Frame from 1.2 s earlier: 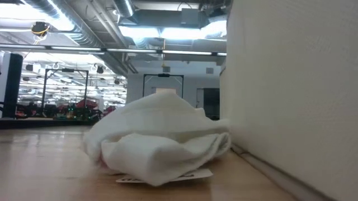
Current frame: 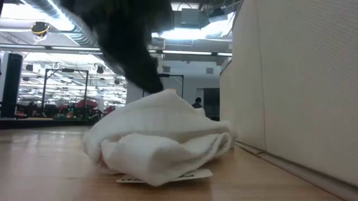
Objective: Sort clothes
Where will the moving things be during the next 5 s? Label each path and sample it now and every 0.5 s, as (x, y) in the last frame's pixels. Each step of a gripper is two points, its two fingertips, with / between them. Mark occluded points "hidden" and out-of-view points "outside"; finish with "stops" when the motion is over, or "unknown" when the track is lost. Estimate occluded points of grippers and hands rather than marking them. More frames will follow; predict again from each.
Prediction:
white garment with tag: (157, 137) (151, 136) (134, 93) (128, 59) (128, 46) (163, 24) hidden hidden hidden hidden hidden
black gripper: (160, 95)/(144, 89) (153, 106)/(145, 104) outside outside outside outside outside (121, 16)/(99, 16) (121, 15)/(99, 15) (122, 11)/(100, 13) (123, 7)/(101, 10)

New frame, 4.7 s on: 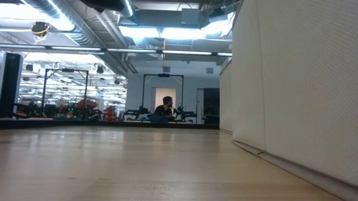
black gripper: (123, 9)/(100, 12) (123, 6)/(102, 9) (113, 23)/(88, 29) (101, 34)/(75, 46) (95, 34)/(70, 51) (92, 37)/(68, 57) (92, 42)/(69, 62) (94, 45)/(70, 66) stops

